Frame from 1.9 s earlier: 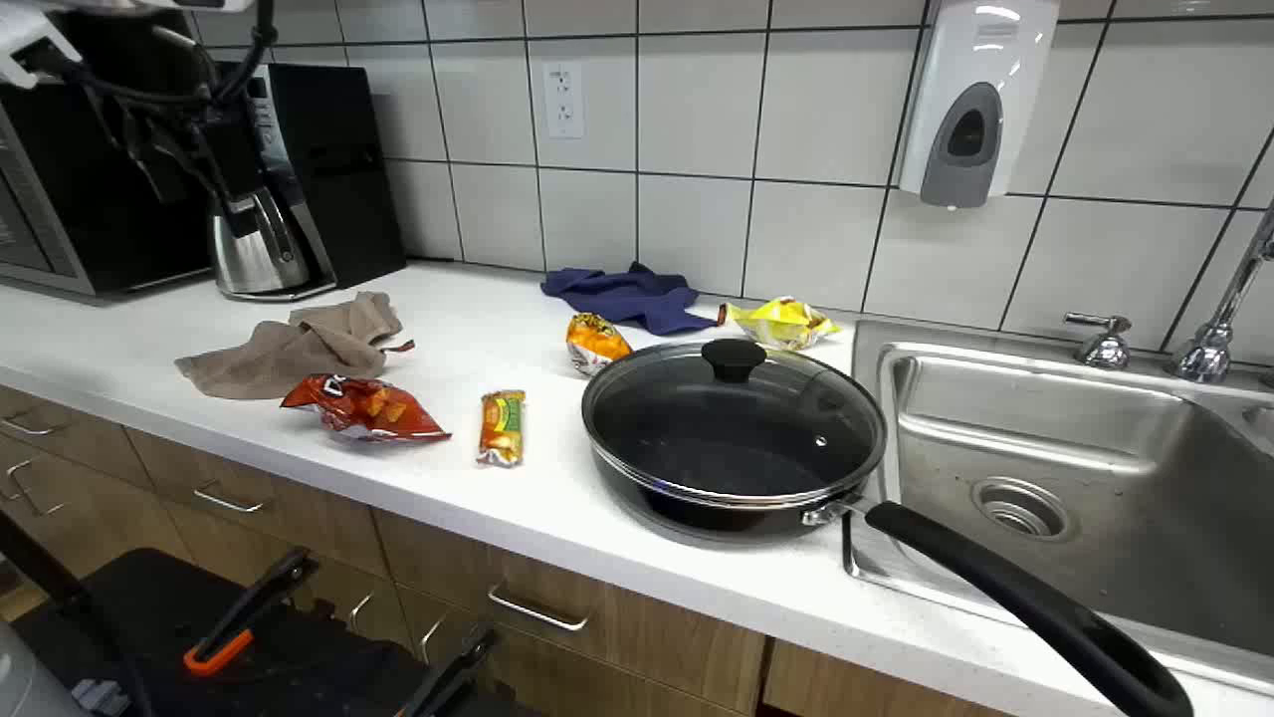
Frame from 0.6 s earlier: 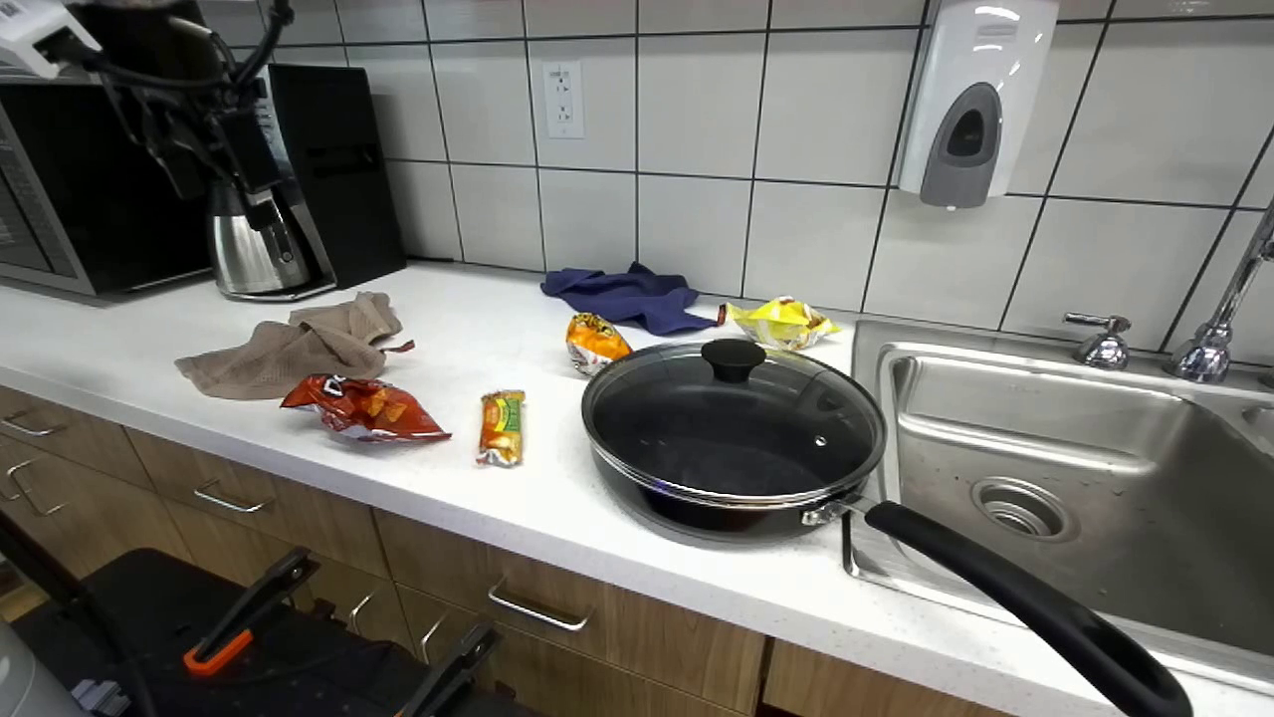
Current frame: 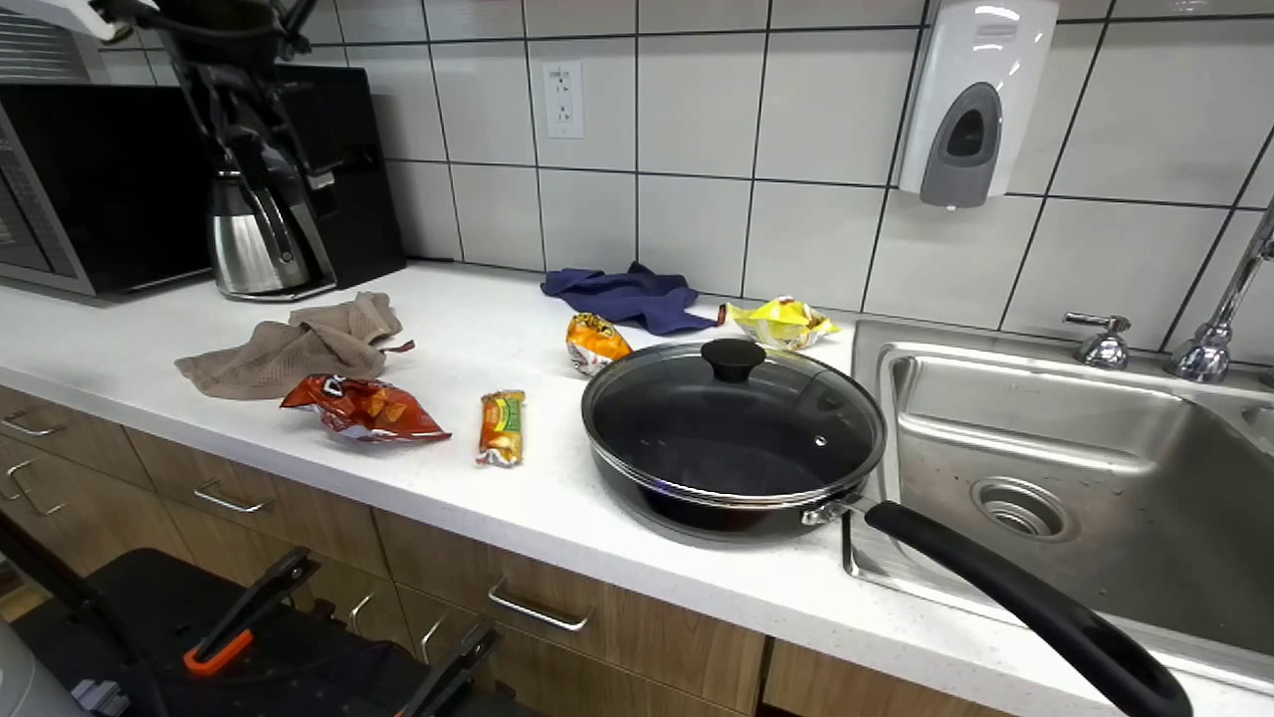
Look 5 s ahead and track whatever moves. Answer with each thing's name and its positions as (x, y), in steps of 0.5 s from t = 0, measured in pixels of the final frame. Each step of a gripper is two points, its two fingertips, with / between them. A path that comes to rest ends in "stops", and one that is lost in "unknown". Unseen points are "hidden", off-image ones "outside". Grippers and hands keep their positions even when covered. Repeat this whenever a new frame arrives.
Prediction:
gripper: (328, 209)/(263, 188) (390, 208)/(331, 187) (484, 207)/(430, 183) (480, 208)/(426, 185) (487, 209)/(433, 185) (579, 242)/(531, 205) (688, 293)/(636, 253) (767, 302)/(705, 272) (768, 307)/(706, 276) (766, 311)/(705, 279) (762, 328)/(702, 295)

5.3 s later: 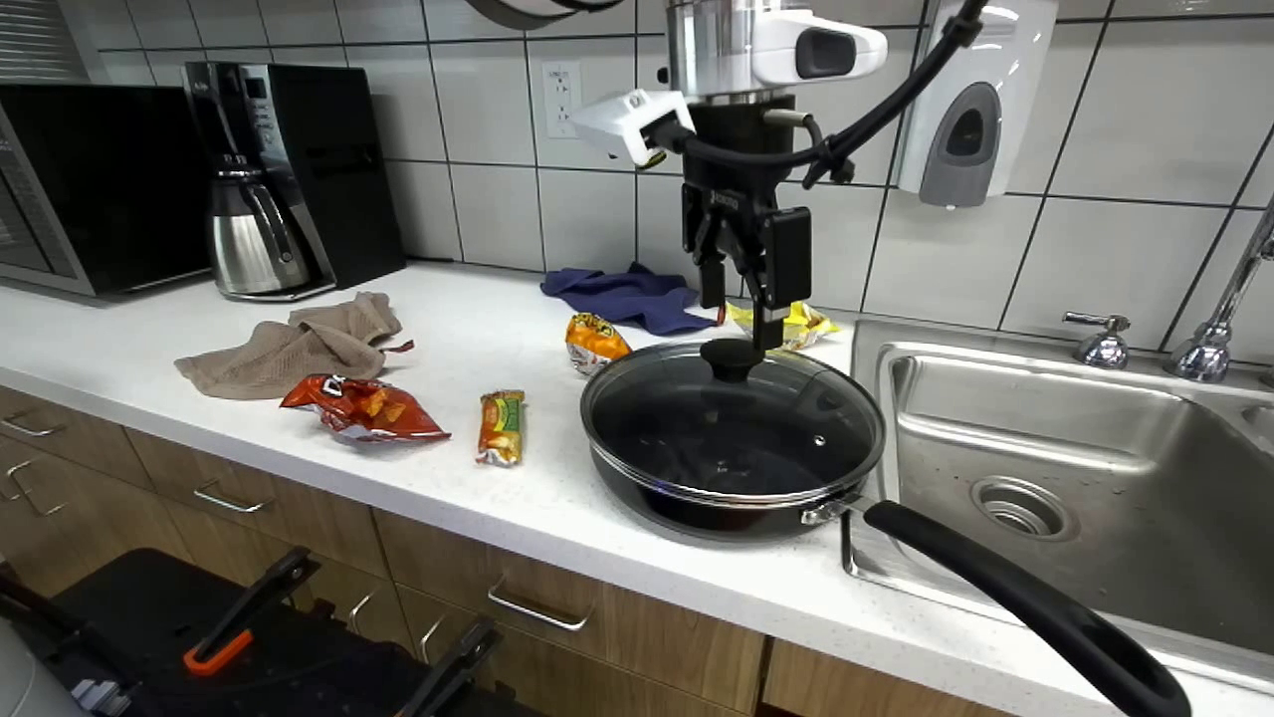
glass pan lid with black knob: (733, 416) (733, 416) (733, 416) (733, 416) (733, 416) (731, 410) (719, 383) (694, 362) (661, 329) (640, 317) (606, 299)
gripper: (770, 346)/(713, 310) (758, 352)/(709, 312) (764, 369)/(715, 330) (766, 382)/(717, 343) (759, 382)/(726, 355) (758, 375)/(723, 349) (751, 344)/(713, 320) (724, 323)/(686, 303) (692, 290)/(649, 277) (672, 281)/(626, 273) (635, 261)/(589, 257)

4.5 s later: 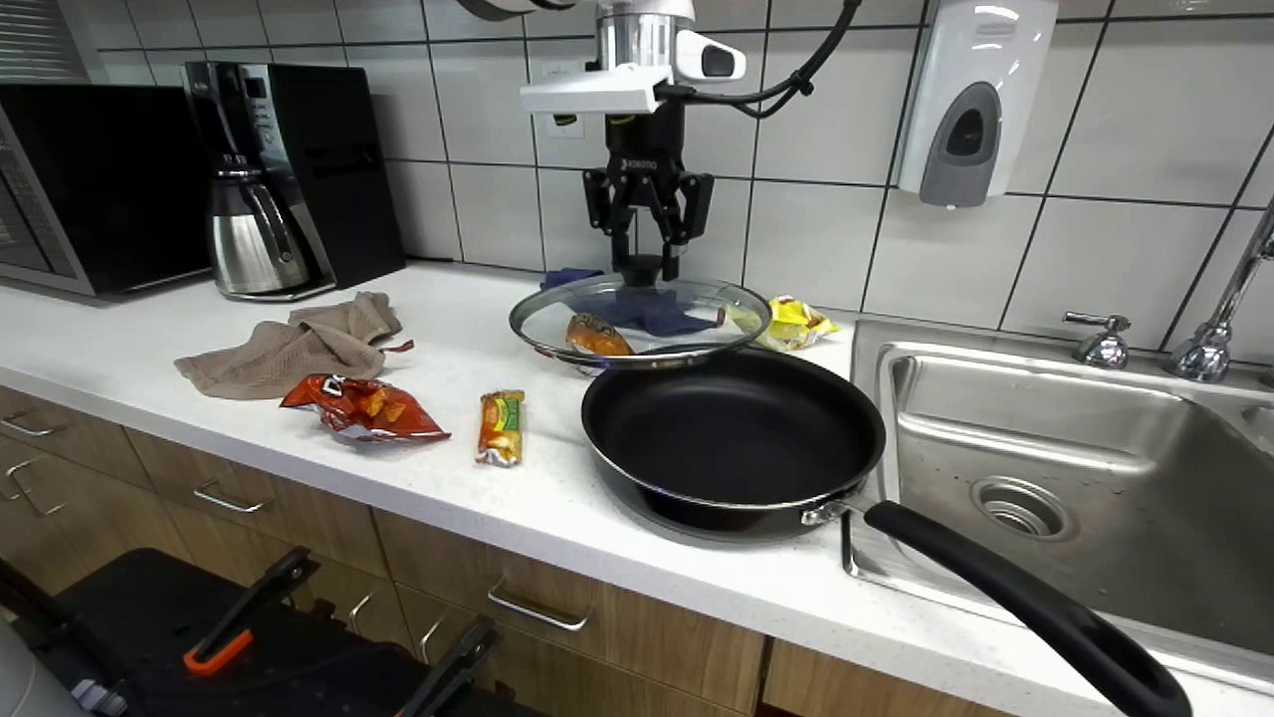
glass pan lid with black knob: (639, 317) (604, 298) (558, 291) (519, 287) (503, 289) (481, 294) (467, 307) (466, 319) stops
gripper: (671, 280)/(624, 273) (632, 260)/(586, 256) (583, 253)/(538, 251) (544, 253)/(501, 253) (528, 258)/(487, 257) (504, 261)/(464, 261) (490, 278)/(450, 278) (489, 290)/(449, 289) (494, 288)/(447, 287) (503, 256)/(444, 256) (529, 228)/(469, 228)

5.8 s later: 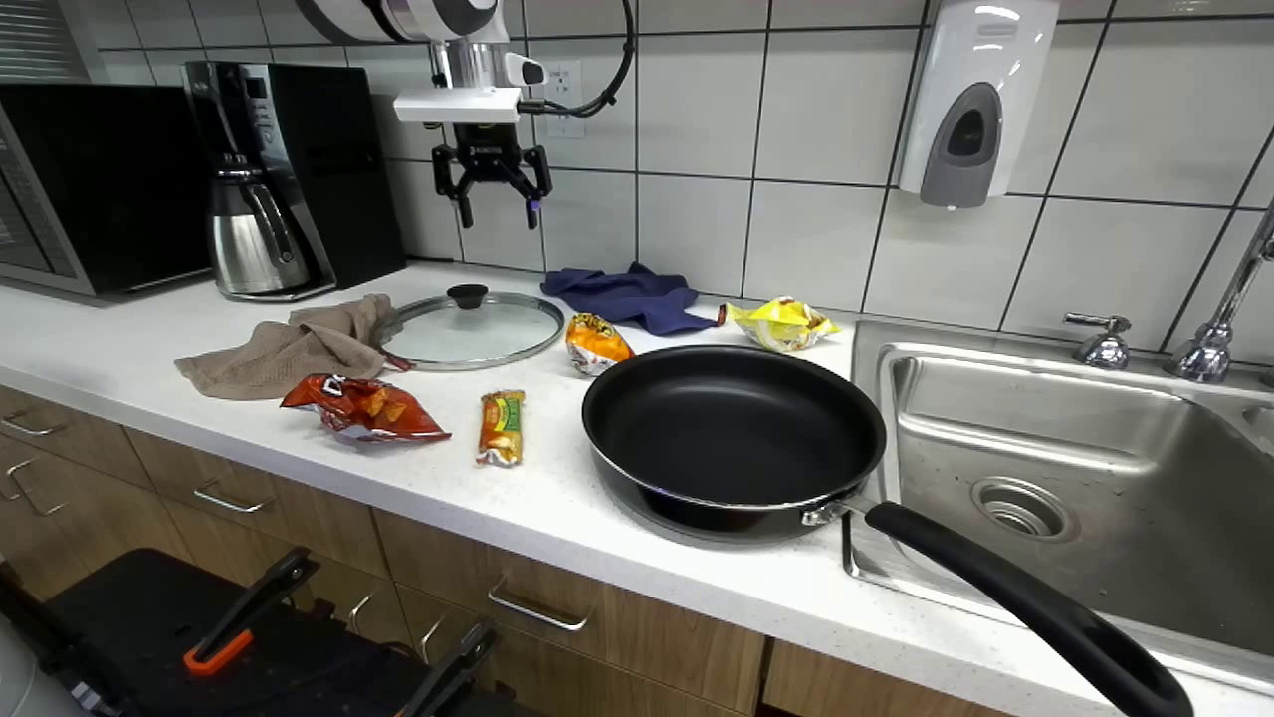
gripper: (532, 227)/(472, 228) (532, 227)/(472, 228) (532, 229)/(472, 229) (550, 246)/(487, 248) (594, 276)/(525, 281) (632, 300)/(560, 307) (638, 301)/(566, 309) (640, 303)/(569, 312) (645, 309)/(577, 320) (648, 310)/(582, 322) (641, 318)/(590, 328)

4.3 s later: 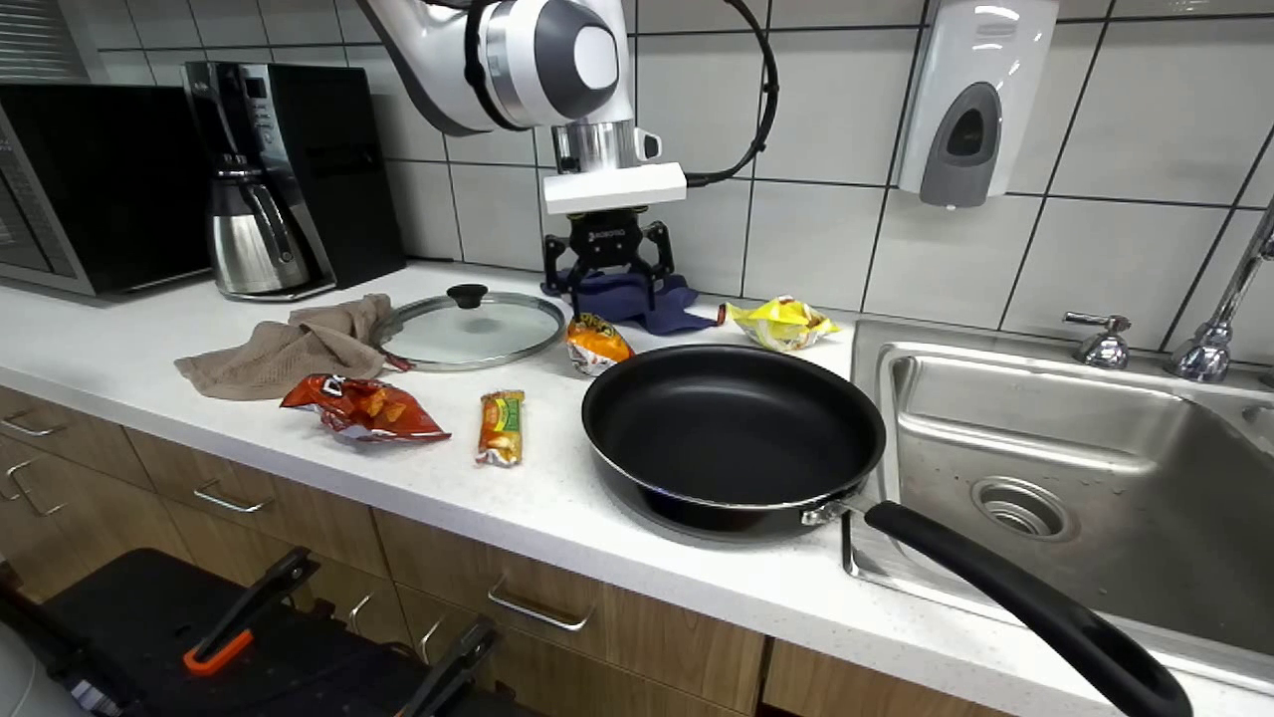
orange snack bag: (597, 345) (598, 345) (605, 345) (618, 328) (631, 310) (647, 299) (677, 312) (693, 337) (691, 378) (681, 399) (681, 401)
gripper: (648, 309)/(581, 321) (645, 313)/(583, 325) (629, 324)/(603, 329) (615, 328)/(615, 328) (626, 301)/(625, 302) (647, 268)/(647, 268) (690, 267)/(689, 267) (696, 308)/(695, 308) (696, 348)/(695, 348) (691, 367)/(687, 368) (680, 370)/(676, 371)

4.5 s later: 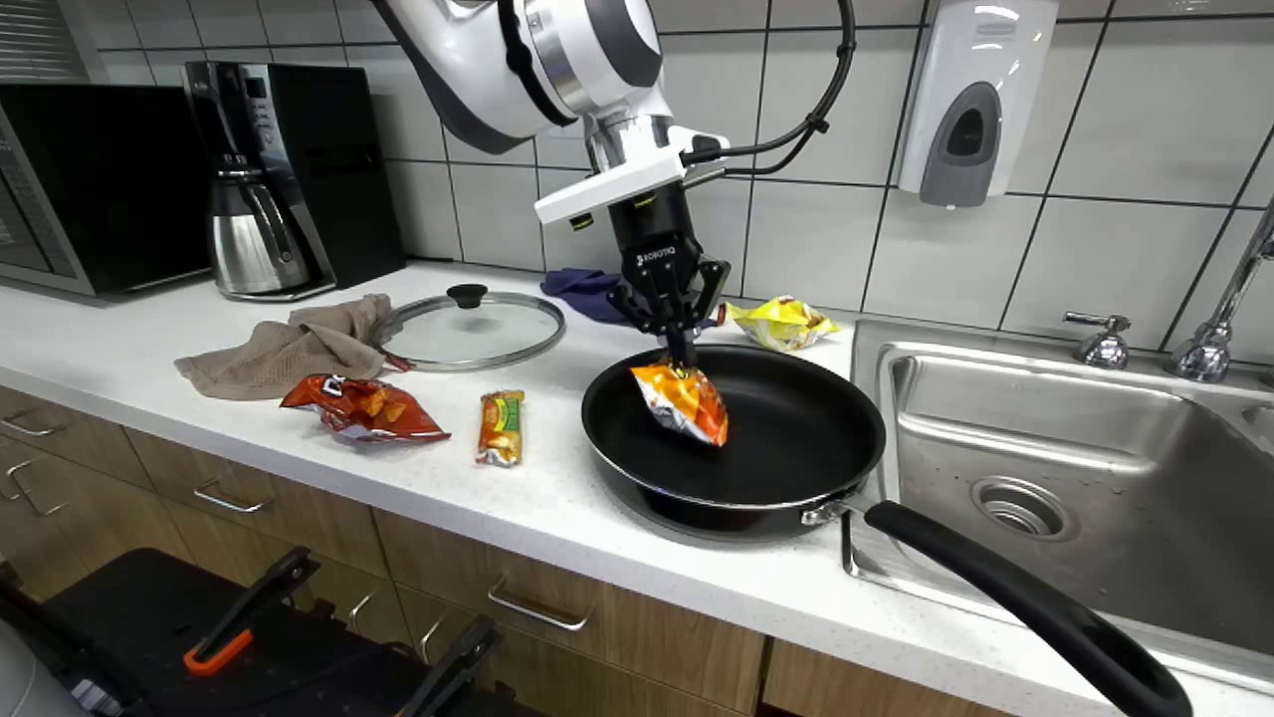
gripper: (691, 367)/(685, 368) (682, 369)/(675, 371) (719, 334)/(667, 346) (760, 298)/(686, 313) (774, 308)/(703, 315) (774, 308)/(703, 315) (783, 306)/(713, 314) (794, 302)/(727, 317) (797, 301)/(732, 321) (798, 311)/(734, 332) (812, 304)/(749, 328)

